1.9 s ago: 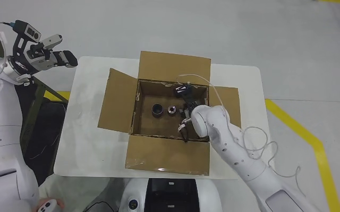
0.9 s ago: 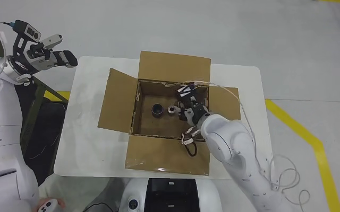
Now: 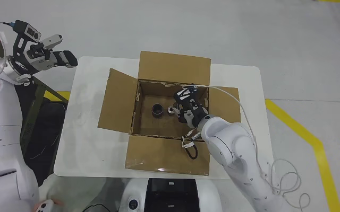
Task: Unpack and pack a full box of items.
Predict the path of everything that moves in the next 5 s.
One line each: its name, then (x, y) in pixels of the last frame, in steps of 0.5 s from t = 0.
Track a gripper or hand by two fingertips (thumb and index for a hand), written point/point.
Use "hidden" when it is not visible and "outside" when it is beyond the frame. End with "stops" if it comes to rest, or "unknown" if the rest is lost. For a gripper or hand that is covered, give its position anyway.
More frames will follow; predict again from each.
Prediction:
tall gray metal cylinder: (180, 107) (199, 102) (234, 96) (254, 99) (255, 103) (252, 108) (252, 111) (250, 115) stops
robot's right gripper: (174, 107)/(188, 100) (188, 105)/(202, 98) (232, 93)/(247, 91) (252, 95)/(266, 96) (252, 100)/(265, 102) (249, 104)/(261, 107) (249, 107)/(261, 111) (247, 111)/(258, 115) (243, 110)/(263, 117) (249, 104)/(275, 113) (246, 90)/(278, 97)

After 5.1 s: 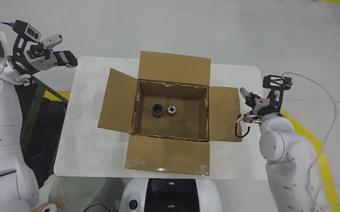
small silver metal cylinder: (172, 110) (172, 110) (172, 110) (172, 110) (172, 110) (172, 110) (172, 110) (172, 110) (175, 108) (177, 106) (201, 108)
robot's right gripper: (241, 88)/(275, 94) (200, 102)/(235, 94) (173, 119)/(203, 103) (164, 120)/(188, 103) (165, 116)/(187, 102) (165, 116)/(184, 104) (165, 114)/(181, 103) (169, 110)/(174, 107) (171, 108)/(176, 104) (173, 107)/(179, 102) (190, 110)/(196, 106)

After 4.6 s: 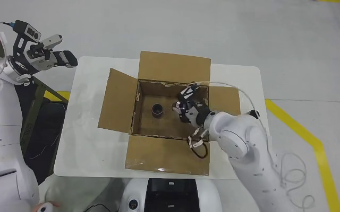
small silver metal cylinder: (177, 106) (207, 109) (237, 112) (263, 119) (263, 128) (256, 130) (251, 129) stops
human hand: (37, 208)/(58, 204) (39, 208)/(59, 205) (40, 208)/(60, 207) (41, 208)/(61, 208) (43, 208)/(62, 207) stops
robot's right gripper: (175, 107)/(181, 103) (195, 110)/(201, 106) (230, 109)/(237, 107) (261, 117)/(268, 117) (262, 126)/(268, 127) (254, 128)/(261, 129) (249, 127)/(255, 128) (248, 126)/(254, 127) (241, 125)/(262, 130) (249, 120)/(275, 126) (241, 106)/(272, 107)

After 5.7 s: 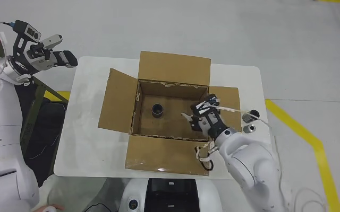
dark hollow metal cylinder: (157, 110) (157, 110) (157, 110) (157, 110) (157, 110) (157, 110) (157, 110) (158, 109) (165, 108) (185, 107) (211, 107)
robot's right gripper: (182, 114)/(208, 99) (166, 121)/(193, 101) (166, 121)/(193, 101) (154, 119)/(178, 96) (151, 117)/(173, 96) (149, 118)/(168, 98) (150, 114)/(163, 102) (151, 110)/(159, 101) (159, 112)/(169, 102) (178, 109)/(190, 100) (204, 108)/(217, 103)

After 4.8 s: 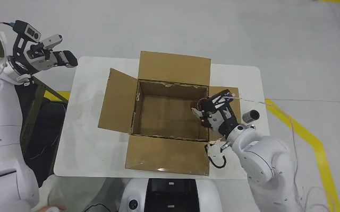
dark hollow metal cylinder: (201, 105) (228, 109) (254, 116) (261, 128) (255, 135) (251, 138) (249, 137) (248, 138) stops
white handheld controller: (53, 211) (53, 211) (53, 211) (51, 208) (47, 200) (46, 196) (47, 195) (46, 194) stops
human hand: (47, 208)/(66, 208) (47, 209)/(66, 208) (48, 209)/(66, 209) (46, 208)/(64, 204) (42, 205)/(60, 193) (41, 203)/(58, 188) (41, 202)/(58, 187) stops
robot's right gripper: (194, 107)/(207, 100) (221, 109)/(235, 106) (254, 112)/(268, 113) (254, 128)/(267, 130) (246, 133)/(259, 135) (246, 135)/(259, 138) (244, 134)/(256, 137) (240, 134)/(254, 138) (241, 133)/(274, 141) (243, 134)/(278, 142) (235, 136)/(266, 144)

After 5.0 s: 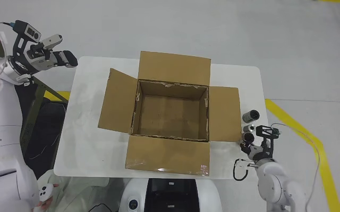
dark hollow metal cylinder: (246, 138) (246, 138) (246, 138) (246, 137) (255, 131) (262, 122) (235, 97) (192, 90) (165, 91) (160, 99) (157, 104)
white handheld controller: (46, 192) (46, 193) (46, 193) (46, 193) (46, 193) (46, 193) (45, 195) (41, 199) (38, 203) stops
human hand: (40, 201)/(57, 185) (41, 202)/(58, 185) (41, 202)/(58, 185) (41, 202)/(58, 185) (41, 202)/(58, 185) (41, 202)/(58, 185) (40, 203)/(57, 187) (38, 205)/(51, 190) (37, 206)/(48, 195) stops
robot's right gripper: (235, 136)/(266, 144) (233, 134)/(261, 142) (235, 133)/(258, 140) (241, 133)/(253, 136) (246, 130)/(259, 133) (258, 118)/(273, 121) (231, 93)/(248, 92) (184, 89)/(199, 83) (161, 93)/(173, 87) (155, 98)/(166, 93) (151, 103)/(162, 97)

